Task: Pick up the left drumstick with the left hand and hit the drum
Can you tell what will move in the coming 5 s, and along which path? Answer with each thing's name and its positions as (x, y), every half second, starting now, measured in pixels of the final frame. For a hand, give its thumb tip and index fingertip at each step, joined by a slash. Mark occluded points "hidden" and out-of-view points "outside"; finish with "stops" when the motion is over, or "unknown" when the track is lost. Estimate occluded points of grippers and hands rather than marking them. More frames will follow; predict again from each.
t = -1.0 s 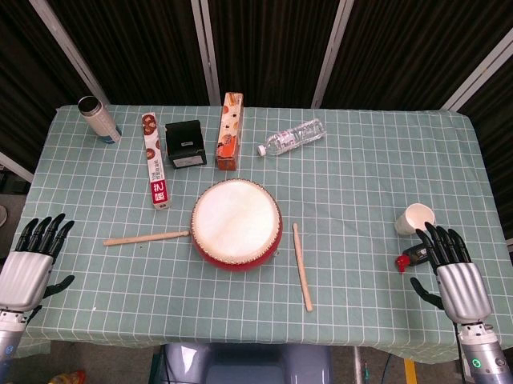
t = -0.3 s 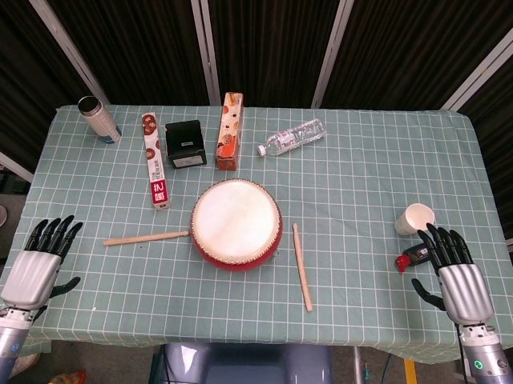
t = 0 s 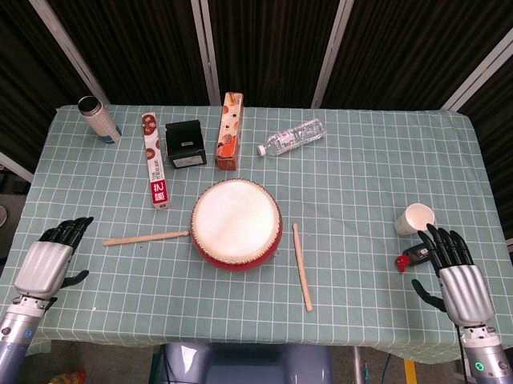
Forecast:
wooden drumstick: (146, 238) (146, 238) (146, 238) (146, 238) (146, 238) (147, 238) (147, 239) (146, 241) (139, 233) (148, 217) (180, 211)
left robot hand: (87, 272)/(93, 218) (117, 256)/(122, 221) (133, 247)/(136, 226) (130, 244)/(131, 232) (134, 246)/(135, 236) (133, 244)/(134, 237) (134, 246)/(135, 238) (133, 245)/(134, 238) (123, 236)/(124, 228) (132, 221)/(133, 212) (166, 214)/(167, 206)

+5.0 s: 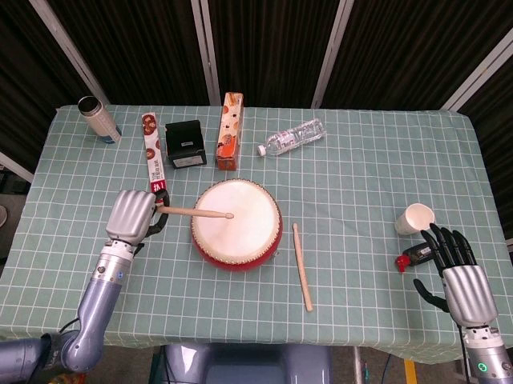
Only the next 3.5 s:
wooden drumstick: (180, 211) (182, 220) (197, 209) (181, 223) (187, 223) (165, 236) (148, 247) (151, 254)
left robot hand: (166, 214)/(167, 206) (168, 223)/(169, 216) (182, 212)/(182, 203) (168, 226)/(168, 218) (173, 225)/(174, 217) (152, 237)/(153, 230) (136, 248)/(136, 241) (139, 255)/(139, 248)

